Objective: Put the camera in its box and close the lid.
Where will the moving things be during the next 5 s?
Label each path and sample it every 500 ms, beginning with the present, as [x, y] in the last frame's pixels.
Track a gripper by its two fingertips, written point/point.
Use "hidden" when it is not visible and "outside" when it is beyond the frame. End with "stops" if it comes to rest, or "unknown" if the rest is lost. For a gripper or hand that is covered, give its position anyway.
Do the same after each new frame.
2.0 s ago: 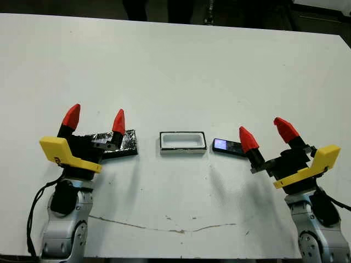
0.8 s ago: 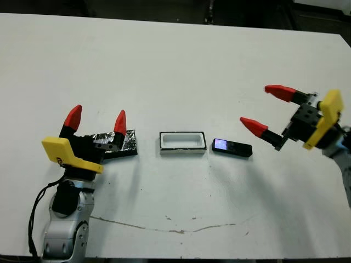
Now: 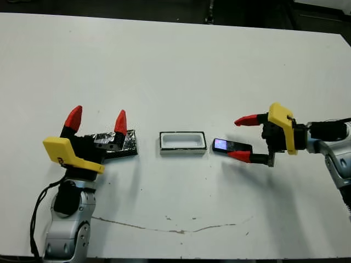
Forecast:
small black camera: [232, 147] [232, 145] [232, 144] [224, 141] [197, 136] [174, 132] [176, 135] [180, 138] [183, 138] stops
right gripper: [228, 154]/[235, 123] [224, 151]/[228, 131] [222, 149]/[225, 136] [214, 147]/[216, 133] [187, 143]/[188, 129] [164, 140]/[164, 126] [168, 142]/[167, 129] [172, 144]/[171, 131] [175, 145]/[175, 131] [181, 146]/[180, 132] [187, 153]/[185, 133]

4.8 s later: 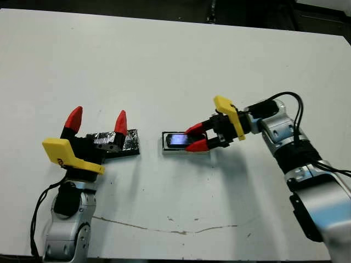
left gripper: [81, 106]/[124, 110] [81, 107]/[124, 112] [81, 108]/[124, 112] [81, 104]/[124, 112] [83, 87]/[121, 113] [97, 99]/[118, 129] [110, 111]/[115, 145] [121, 121]/[113, 159] [119, 125]/[110, 162] [113, 127]/[107, 162] [108, 130]/[105, 162]
right gripper: [185, 149]/[184, 133] [191, 161]/[185, 131] [201, 142]/[200, 109] [215, 127]/[221, 95] [237, 126]/[258, 113] [243, 128]/[258, 119] [250, 130]/[258, 125] [254, 132]/[258, 130] [253, 132]/[256, 130] stops

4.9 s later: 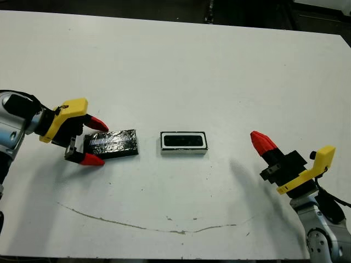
glossy black box lid: [110, 145] [113, 140] [122, 134] [134, 127] [154, 132] [159, 134] [165, 135] [167, 138] [174, 139] [181, 140] [188, 141]
left gripper: [108, 130]/[104, 163] [107, 130]/[108, 155] [113, 126]/[117, 149] [125, 121]/[130, 144] [144, 125]/[148, 147] [149, 127]/[154, 151] [154, 129]/[160, 154] [157, 130]/[161, 155] [169, 131]/[173, 155] [181, 131]/[184, 155] [193, 131]/[196, 156]

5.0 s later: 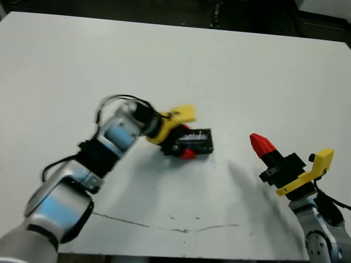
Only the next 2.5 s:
left gripper: [193, 131]/[196, 156] [197, 128]/[200, 157] [201, 124]/[203, 159] [193, 119]/[200, 154] [162, 110]/[179, 138] [105, 76]/[137, 85]
right gripper: [250, 135]/[253, 133] [250, 135]/[254, 133] [251, 135]/[254, 133] [250, 136]/[253, 134] [251, 134]/[254, 131] [261, 127]/[263, 125]

